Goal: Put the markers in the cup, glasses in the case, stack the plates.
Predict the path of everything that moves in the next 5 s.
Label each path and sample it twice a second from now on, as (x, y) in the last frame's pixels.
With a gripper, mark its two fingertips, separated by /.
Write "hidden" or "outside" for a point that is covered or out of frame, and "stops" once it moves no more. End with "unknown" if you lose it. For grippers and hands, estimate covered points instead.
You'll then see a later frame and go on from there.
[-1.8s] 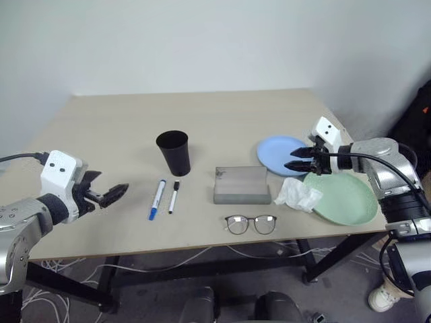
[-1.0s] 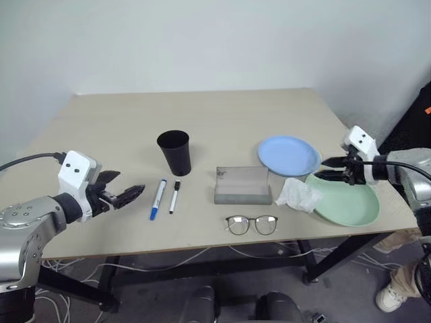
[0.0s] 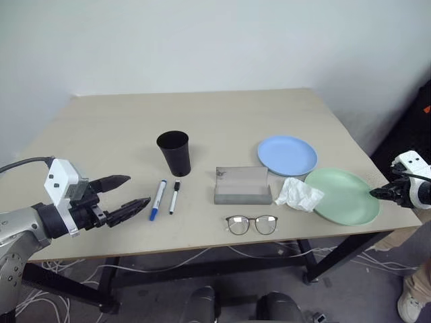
green plate: (342, 196) (340, 198) (342, 182) (338, 155) (309, 147) (283, 147) (281, 149) stops
crumpled white tissue: (299, 195) (300, 203) (300, 208) (300, 210) (299, 210) (299, 210) (299, 210) (299, 210) (299, 210) (299, 209) (296, 194)
left gripper: (131, 178)/(151, 199) (130, 179)/(150, 200) (128, 179)/(150, 200) (127, 179)/(150, 200) (126, 180)/(149, 201) (122, 182)/(145, 202) (119, 182)/(143, 201) (118, 181)/(142, 201) (121, 181)/(144, 201) stops
right gripper: (374, 190)/(369, 193) (367, 190)/(365, 193) (372, 171)/(370, 173) (370, 146)/(369, 148) (338, 138)/(337, 141) (307, 138)/(306, 141) (301, 130)/(299, 134) (292, 133)/(289, 139) (286, 176)/(280, 194) (291, 197)/(284, 219) (292, 191)/(286, 210)

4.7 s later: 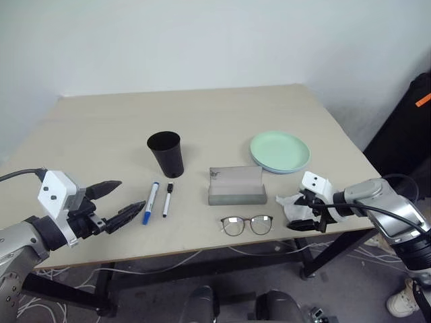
crumpled white tissue: (298, 209) (295, 185) (292, 160) (286, 142) (281, 144) (275, 147) (269, 147) stops
left gripper: (122, 182)/(145, 202) (122, 180)/(146, 200) (123, 178)/(147, 198) (125, 177)/(148, 196) (144, 170)/(165, 192) (164, 164)/(181, 187) (190, 167)/(202, 191) (219, 182)/(227, 209) (243, 197)/(247, 225) (247, 207)/(248, 221) (246, 210)/(247, 223)
right gripper: (294, 203)/(286, 226) (291, 182)/(286, 198) (288, 161)/(285, 171) (282, 145)/(280, 149) (283, 148)/(282, 156) (284, 151)/(283, 162) (287, 162)/(287, 176) (286, 161)/(286, 183) (285, 160)/(285, 188) (284, 158)/(283, 186) (284, 156)/(282, 183)

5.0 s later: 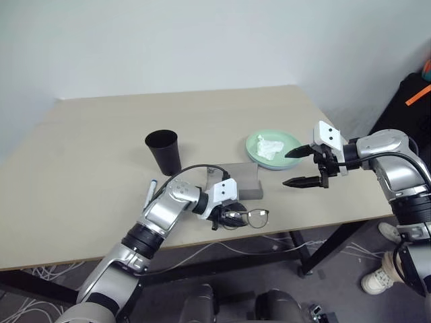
eyeglasses: (244, 219) (242, 203) (239, 187) (238, 168) (233, 183) (228, 192) (228, 195) (227, 195) (227, 195) hidden hidden
gray glasses case: (233, 182) (233, 182) (233, 182) (233, 182) (232, 182) (230, 186) (230, 189) (230, 189) (231, 190) (231, 197) (232, 199)
left gripper: (246, 210)/(247, 223) (244, 196)/(245, 206) (242, 181)/(243, 188) (242, 164)/(243, 167) (236, 180)/(237, 184) (231, 188)/(232, 193) (231, 187)/(232, 200) (229, 159)/(231, 163) (226, 161)/(227, 164) (225, 181)/(227, 184) (225, 184)/(226, 187)
right gripper: (284, 156)/(282, 183) (283, 155)/(281, 182) (282, 154)/(280, 181) (280, 154)/(278, 180) (280, 153)/(277, 180) (279, 153)/(275, 179) stops

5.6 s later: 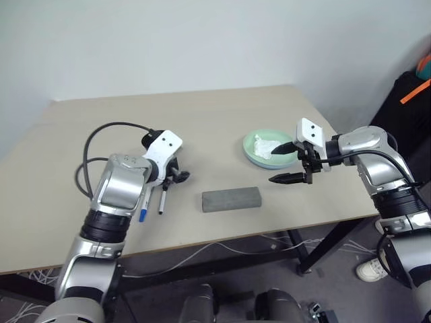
black-capped marker: (164, 198) (164, 198) (164, 198) (169, 197) (174, 198) (182, 199) (185, 191) (197, 153) (192, 116) (173, 113) (154, 110)
left gripper: (176, 165)/(190, 174) (163, 174)/(184, 184) (156, 184)/(181, 192) (161, 189)/(178, 195) (171, 191)/(179, 195) (179, 195)/(186, 198) (183, 188)/(188, 191) (195, 151)/(201, 154) (190, 116)/(196, 118) (171, 114)/(177, 115) (152, 111)/(158, 111)

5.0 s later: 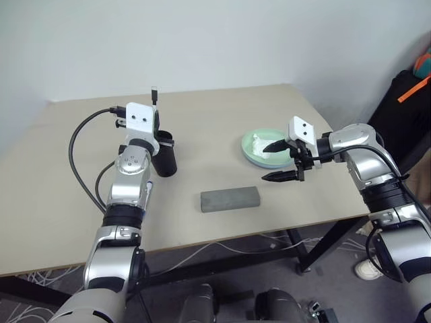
blue-capped marker: (145, 201) (144, 202) (143, 203) (143, 203) (141, 203) (142, 203) (142, 203) (143, 187) (147, 146) (151, 106) (149, 103)
left gripper: (152, 111)/(158, 111) (127, 116)/(154, 120) (126, 144)/(152, 148) (136, 188)/(158, 192) (133, 190)/(152, 194) (137, 194)/(153, 199) (139, 195)/(149, 198) (141, 180)/(148, 182) (144, 142)/(152, 143) (147, 103)/(155, 104) (145, 99)/(153, 99)
right gripper: (263, 151)/(261, 178) (261, 150)/(260, 177) (262, 139)/(261, 167) (265, 122)/(264, 151) (265, 122)/(263, 151) (265, 122)/(263, 151) (263, 123)/(261, 152) (262, 124)/(259, 152) stops

